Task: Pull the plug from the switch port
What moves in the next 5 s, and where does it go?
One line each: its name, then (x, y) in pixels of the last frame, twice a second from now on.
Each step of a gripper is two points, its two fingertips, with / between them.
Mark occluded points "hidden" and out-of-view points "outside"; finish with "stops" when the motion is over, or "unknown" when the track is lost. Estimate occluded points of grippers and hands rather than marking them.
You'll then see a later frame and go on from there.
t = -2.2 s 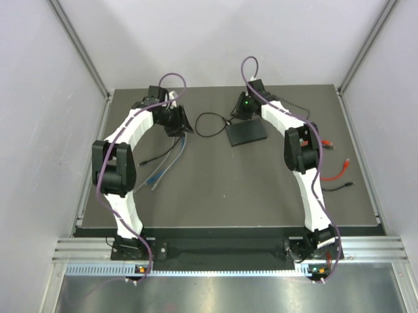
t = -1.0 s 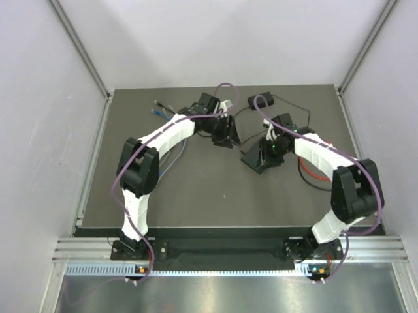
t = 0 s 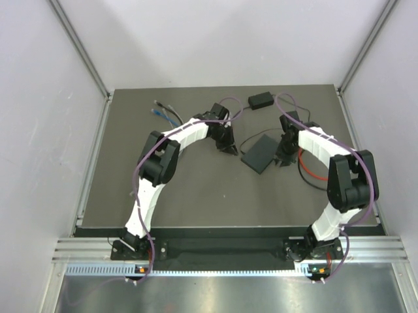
robot's left gripper: (238, 154)/(238, 154) (247, 156)/(247, 156) (252, 169)/(252, 169) (243, 158)/(253, 160) (242, 162)/(247, 168) (248, 158)/(253, 165) (248, 157)/(252, 164) (250, 162)/(251, 162) (251, 163)/(251, 164) stops
robot's right gripper: (279, 164)/(281, 165) (282, 157)/(285, 159) (276, 147)/(280, 148) (274, 147)/(281, 149) (272, 156)/(279, 158) (271, 157)/(277, 159) (269, 158)/(276, 159) (267, 155)/(272, 157) (255, 159)/(255, 160) (253, 164)/(253, 164) (253, 167)/(254, 167)

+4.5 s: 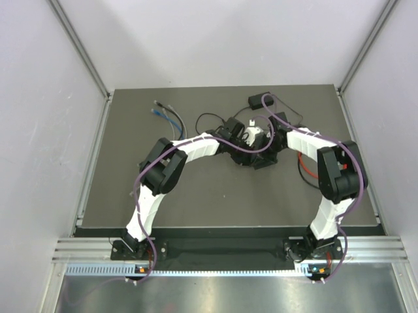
black network switch: (264, 150) (263, 149) (264, 146) (267, 141) (272, 144) stops
black power plug with thin cord: hidden hidden hidden (245, 163) (242, 140) (244, 142) (244, 142) (229, 110) stops
robot's left gripper: (250, 165)/(251, 166) (251, 165)/(252, 166) (251, 168)/(251, 169) (244, 167)/(245, 167) (242, 143)/(243, 143) (243, 146)/(244, 147) (244, 146)/(245, 146) (218, 143)/(229, 147) (206, 144)/(217, 148) (204, 146)/(214, 148) (209, 148)/(217, 149)
robot's right gripper: (253, 164)/(253, 164) (253, 167)/(254, 167) (271, 159)/(271, 159) (270, 164)/(271, 164) (249, 145)/(259, 149) (241, 124)/(250, 134) (238, 125)/(239, 126) (244, 94)/(244, 94) (260, 86)/(261, 89) (262, 102)/(266, 107) (284, 111)/(292, 115)

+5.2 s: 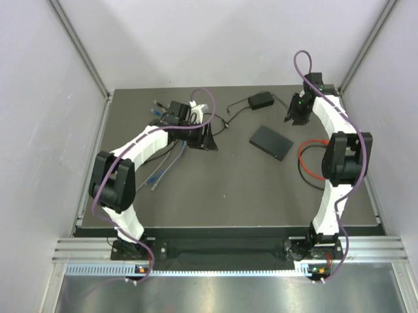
black network switch: (271, 143) (271, 143) (268, 144) (254, 147) (240, 149) (240, 149) (244, 150) (252, 152) stops
robot's left gripper: (210, 149)/(218, 149) (211, 150)/(217, 150) (211, 151)/(217, 151) (214, 146)/(219, 145) (213, 155)/(216, 154) (225, 167)/(226, 166) (231, 164)/(232, 164) (232, 156)/(233, 156) (231, 150)/(235, 149) (213, 143)/(226, 143) (198, 172)/(211, 164)
robot's right gripper: (286, 122)/(293, 124) (288, 134)/(290, 135) (292, 145)/(292, 145) (250, 157)/(251, 157) (249, 122)/(252, 123) (242, 130)/(248, 131) (252, 135)/(256, 136) (265, 146)/(269, 147) (267, 150)/(274, 152) (265, 140)/(286, 143) (263, 173)/(284, 177)

